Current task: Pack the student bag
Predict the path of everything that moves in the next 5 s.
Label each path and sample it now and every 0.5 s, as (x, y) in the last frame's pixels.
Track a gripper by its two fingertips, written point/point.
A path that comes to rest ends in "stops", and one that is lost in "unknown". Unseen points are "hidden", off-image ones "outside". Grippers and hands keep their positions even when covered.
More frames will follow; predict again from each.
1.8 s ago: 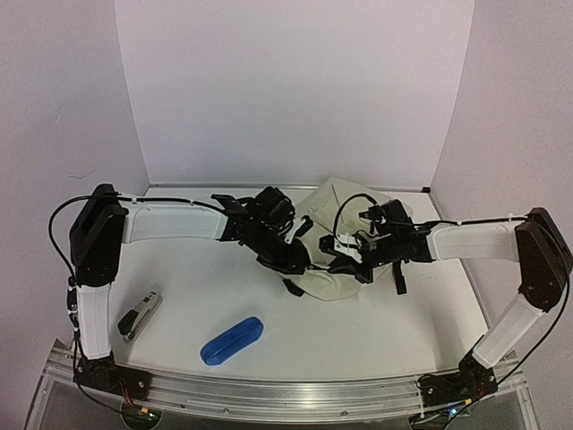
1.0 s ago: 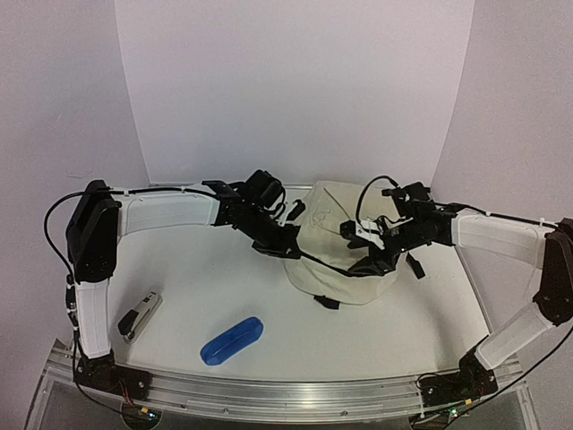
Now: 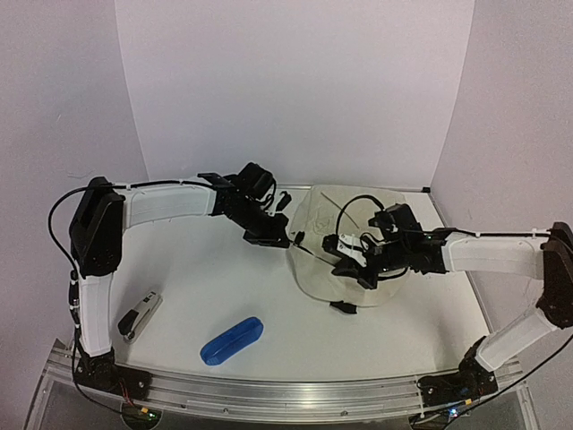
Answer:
beige backpack: (349, 244) (353, 246) (353, 246) (348, 245) (345, 244) (342, 247) (307, 246) (304, 245) (309, 248) (316, 252) (322, 256)
robot's left gripper: (288, 245)/(288, 245) (294, 244)/(294, 244) (291, 238)/(291, 238) (232, 220)/(252, 211) (284, 265)/(312, 258) (290, 265)/(290, 265) (259, 210)/(267, 206) (228, 214)/(249, 205) (241, 260)/(258, 252) (258, 237)/(265, 234) (242, 232)/(260, 225)
robot's right gripper: (329, 278)/(329, 278) (350, 297)/(350, 297) (344, 298)/(344, 298) (303, 230)/(310, 203) (348, 164)/(363, 156) (359, 208)/(369, 205) (361, 264)/(363, 261) (349, 223)/(349, 212) (327, 247)/(328, 239) (335, 269)/(334, 261) (312, 243)/(312, 235)

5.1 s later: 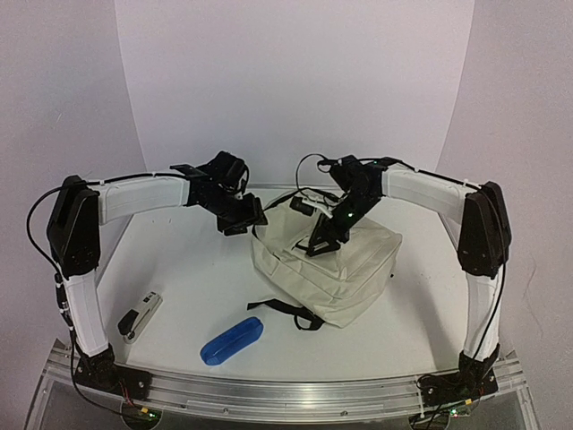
beige backpack: (324, 257) (324, 257) (326, 258) (328, 256) (327, 254) (325, 252) (320, 251) (319, 249) (318, 243) stops
robot's left gripper: (248, 230)/(267, 223) (268, 237)/(287, 230) (273, 248)/(291, 242) (295, 244)/(298, 243) (292, 246)/(293, 246) (301, 245)/(302, 244) (282, 252)/(299, 249) (231, 225)/(252, 222) (243, 272)/(244, 272) (237, 270)/(259, 265) (222, 270)/(246, 268)
robot's right gripper: (305, 253)/(306, 245) (300, 253)/(302, 245) (303, 250)/(303, 250) (310, 243)/(310, 243) (342, 210)/(342, 210) (330, 203)/(330, 203) (314, 193)/(325, 187) (363, 218)/(379, 215) (352, 219)/(363, 217) (357, 201)/(370, 199) (312, 209)/(321, 204)

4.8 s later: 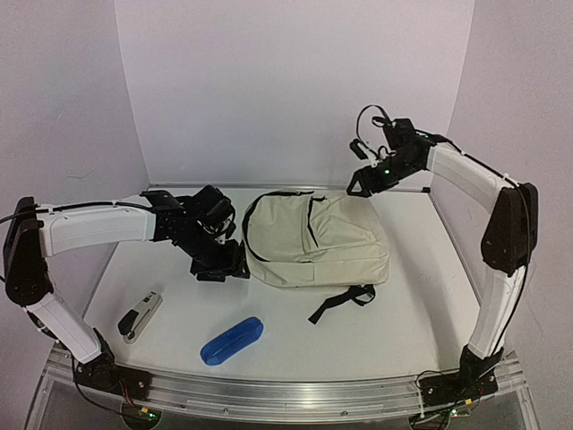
grey and black stapler: (141, 316) (141, 316) (141, 316) (141, 316) (141, 316) (141, 316) (141, 317) (156, 315) (181, 290) (197, 266) (198, 268)
robot's left gripper: (225, 280)/(248, 277) (214, 262)/(239, 259) (207, 256)/(232, 252) (199, 263)/(223, 259) (168, 276)/(192, 268) (130, 317)/(158, 315) (122, 310)/(152, 306) (139, 311)/(165, 309) (182, 273)/(191, 271) (181, 273)/(203, 268) (193, 276)/(203, 273)
robot's right gripper: (343, 194)/(355, 190) (304, 234)/(313, 228) (293, 237)/(306, 228) (319, 230)/(319, 230) (338, 216)/(338, 216) (339, 216)/(339, 216) (338, 216)/(338, 216) (339, 216)/(339, 216) (338, 212)/(338, 212) stops

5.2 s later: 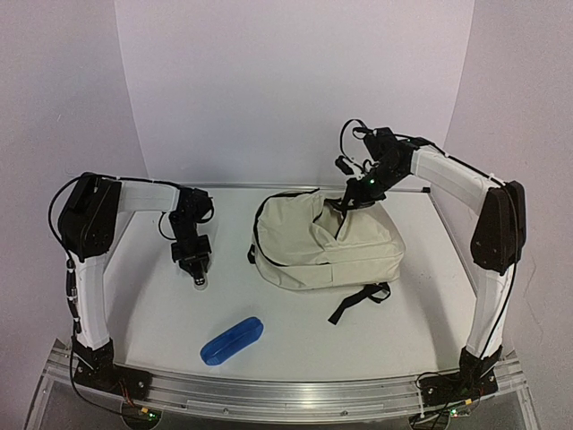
beige backpack: (328, 241) (328, 241) (328, 241) (331, 242) (341, 245) (341, 245) (341, 245) (341, 245) (334, 246) (318, 247) (319, 247)
grey and black stapler: (199, 268) (221, 233) (237, 227) (255, 206) (298, 197) (326, 198) (329, 225) (332, 225) (325, 219) (310, 219) (312, 222)
robot's left gripper: (194, 273)/(205, 270) (223, 219)/(228, 217) (222, 219)/(230, 216) (235, 190)/(242, 186) (275, 179)/(280, 174) (293, 186)/(297, 180) (301, 211)/(305, 205) (312, 210)/(315, 204) (310, 206)/(311, 199) (308, 218)/(313, 204) (310, 228)/(315, 221)
robot's right gripper: (337, 209)/(337, 209) (335, 207)/(335, 207) (335, 207)/(335, 207) (335, 207)/(335, 207) (337, 207)/(337, 207) (339, 207)/(339, 207) (340, 208)/(340, 208) (338, 212)/(338, 212) (323, 205)/(323, 205) (311, 206)/(311, 206) (312, 209)/(312, 209)

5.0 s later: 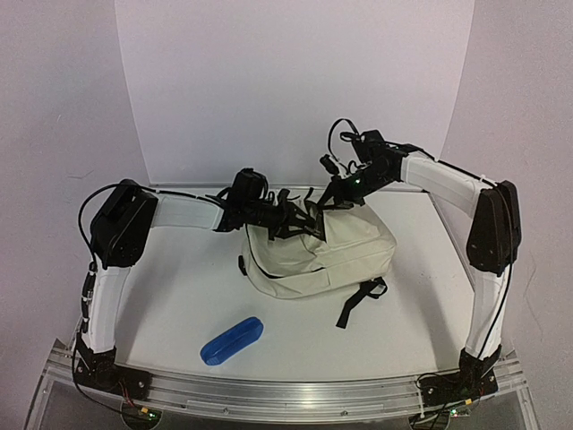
blue oblong case: (232, 340) (232, 340) (232, 340) (232, 340) (232, 340) (232, 340) (232, 340) (232, 340) (232, 341) (237, 336) (255, 270)
robot's left gripper: (310, 228)/(314, 222) (327, 219)/(331, 213) (310, 238)/(322, 225) (302, 240)/(313, 230) (295, 222)/(299, 219) (312, 236)/(314, 236) (328, 223)/(333, 220) (271, 244)/(298, 234) (222, 323)/(258, 329) (221, 339)/(244, 350) (245, 313)/(258, 316)

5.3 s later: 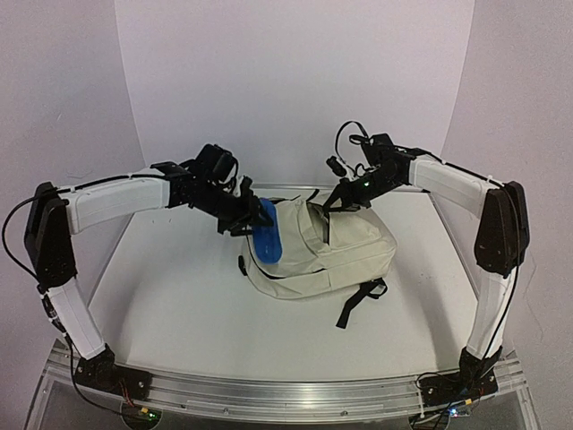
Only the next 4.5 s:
blue oblong case: (266, 230) (304, 222) (316, 223) (319, 227) (323, 229) (326, 229) hidden hidden hidden hidden
robot's left gripper: (263, 232)/(274, 226) (301, 220)/(307, 211) (315, 225)/(319, 215) (317, 232)/(320, 221) (328, 231)/(334, 218) (314, 234)/(320, 224) (323, 230)/(329, 222) (291, 215)/(308, 203) (293, 237)/(314, 228) (294, 232)/(320, 225)
robot's right gripper: (319, 211)/(319, 211) (319, 211)/(319, 211) (319, 208)/(319, 208) (317, 216)/(317, 216) (316, 217)/(316, 217) (317, 217)/(317, 217) (317, 217)/(317, 217) (311, 229)/(315, 230) (314, 220)/(323, 222) (349, 193)/(366, 200)

